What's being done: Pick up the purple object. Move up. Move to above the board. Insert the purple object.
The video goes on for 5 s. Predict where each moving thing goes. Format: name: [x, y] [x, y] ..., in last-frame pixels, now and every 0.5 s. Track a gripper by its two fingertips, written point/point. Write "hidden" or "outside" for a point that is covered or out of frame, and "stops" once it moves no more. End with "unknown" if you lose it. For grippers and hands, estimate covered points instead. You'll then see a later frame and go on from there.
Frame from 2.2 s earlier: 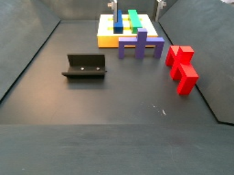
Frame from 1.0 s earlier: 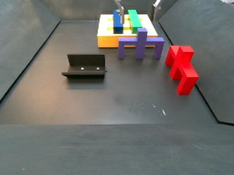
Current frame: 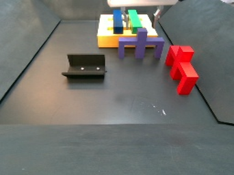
purple three-legged block: [141, 43] [141, 43] [141, 43] [141, 43] [141, 43] [142, 43] [144, 42] [145, 42] [146, 37] [150, 14] [152, 3]
gripper: [127, 28]/[152, 27] [129, 33]/[153, 32] [131, 35]/[155, 33] [131, 34]/[154, 33] [131, 35]/[155, 33] [137, 34]/[148, 33] [137, 33]/[148, 32] [139, 32]/[150, 32] [139, 32]/[150, 32] [141, 11]/[153, 11] outside

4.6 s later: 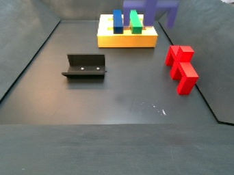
purple three-legged block: [151, 10] [152, 1] hidden hidden hidden [126, 3] [126, 4] [127, 6] [126, 7] [125, 8] [125, 10]

